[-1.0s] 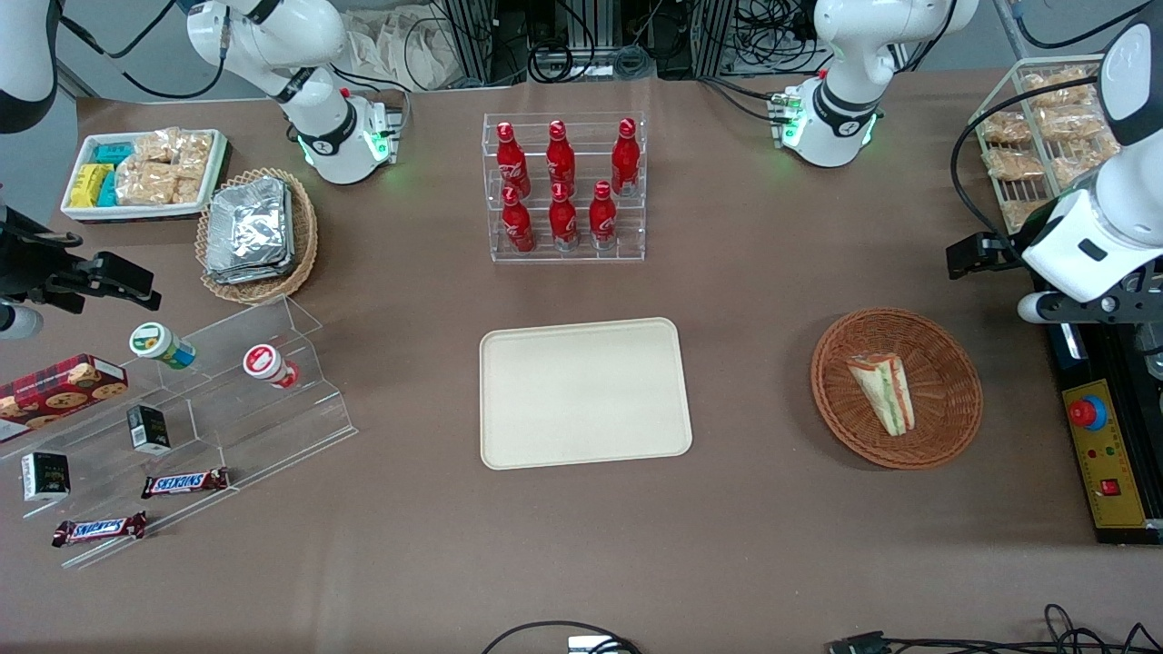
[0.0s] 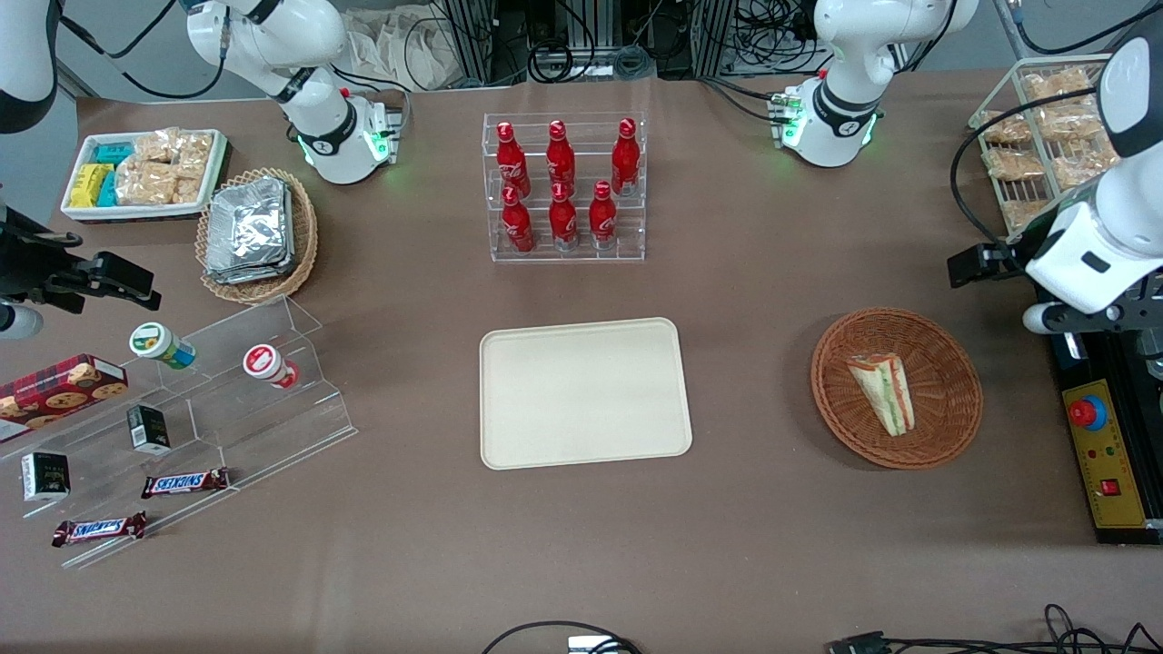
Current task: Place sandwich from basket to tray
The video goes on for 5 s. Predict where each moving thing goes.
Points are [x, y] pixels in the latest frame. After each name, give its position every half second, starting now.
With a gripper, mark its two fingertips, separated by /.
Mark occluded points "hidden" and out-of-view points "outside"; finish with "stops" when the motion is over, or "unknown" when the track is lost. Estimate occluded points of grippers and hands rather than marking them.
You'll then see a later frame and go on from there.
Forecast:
wrapped triangular sandwich: [883, 391] [883, 391] [883, 391] [883, 391] [883, 391] [891, 384] [853, 375] [805, 372] hidden hidden hidden
gripper: [955, 282]/[1028, 276] [919, 357]/[978, 340] [876, 404]/[925, 386] [863, 398]/[907, 380] [869, 393]/[900, 379] [891, 385]/[901, 380] [857, 377]/[869, 375] [748, 367]/[759, 367] [684, 375]/[694, 375] [659, 383]/[667, 383] [652, 387]/[673, 388]

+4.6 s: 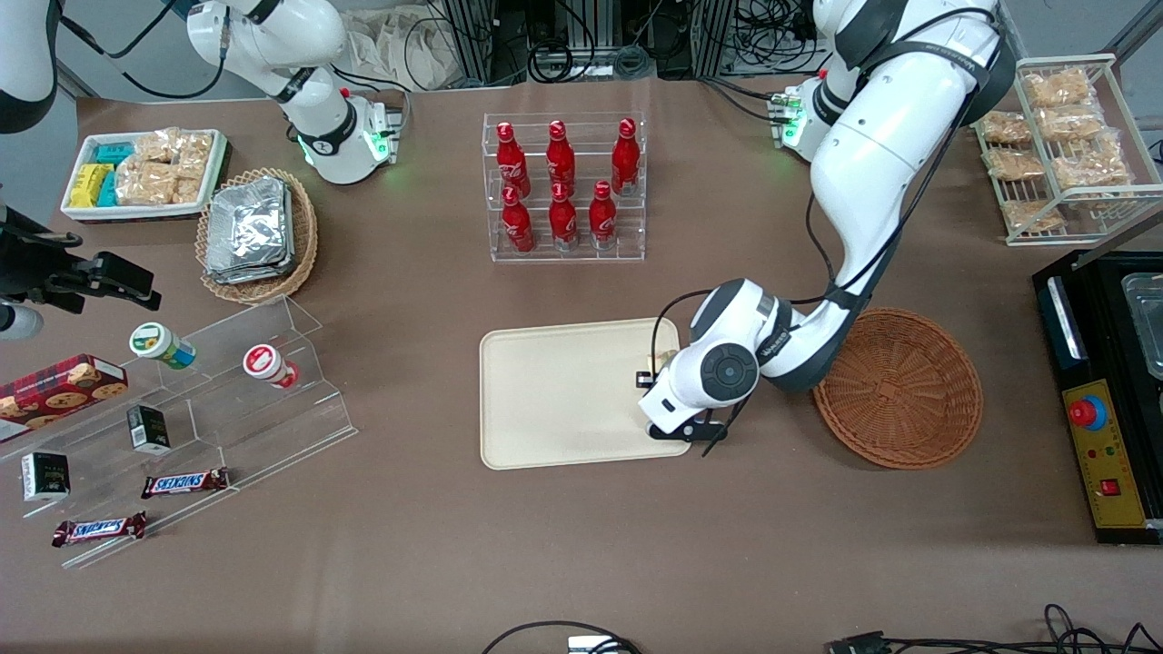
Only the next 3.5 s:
gripper: [659, 383]/[667, 383] [650, 388]/[676, 389] [667, 413]/[719, 410] [803, 354]/[867, 350] [980, 273]/[1058, 273] [965, 266]/[1040, 267] [940, 255]/[1016, 257] [947, 267]/[1023, 268]

